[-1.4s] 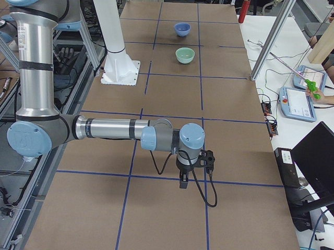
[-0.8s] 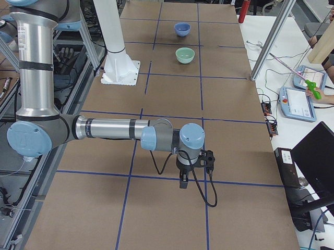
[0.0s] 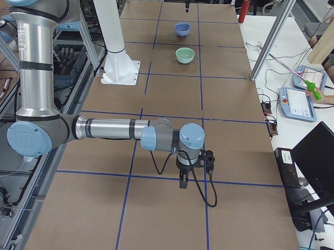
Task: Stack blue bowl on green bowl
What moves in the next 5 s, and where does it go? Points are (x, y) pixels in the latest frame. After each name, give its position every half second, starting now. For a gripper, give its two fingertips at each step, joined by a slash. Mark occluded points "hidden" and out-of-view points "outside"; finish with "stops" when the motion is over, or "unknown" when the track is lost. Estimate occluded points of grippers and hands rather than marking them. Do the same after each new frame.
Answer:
blue bowl: (182, 29) (182, 29) (182, 29) (182, 29) (183, 28) (184, 22) (186, 17) (187, 21) (188, 28) (189, 35) (187, 41)
robot's left gripper: (187, 11)/(186, 15) (184, 19)/(184, 24) (181, 27)/(181, 31) (181, 30)/(181, 31) (181, 29)/(181, 31) (182, 28)/(182, 29) (185, 19)/(185, 19) (193, 5)/(193, 5) (193, 13)/(193, 13) (186, 33)/(186, 33) (183, 42)/(184, 42)

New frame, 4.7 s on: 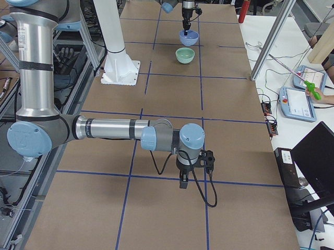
blue bowl: (189, 37) (187, 42) (185, 46) (185, 49) (185, 52) stops
robot's left gripper: (185, 37)/(185, 37) (183, 44)/(183, 44) (181, 46)/(181, 47) (181, 46)/(182, 48) (185, 39)/(187, 41) (198, 21)/(198, 24) (200, 9)/(197, 14) (192, 0)/(190, 6) outside/(186, 2) outside/(183, 0) outside/(183, 0)

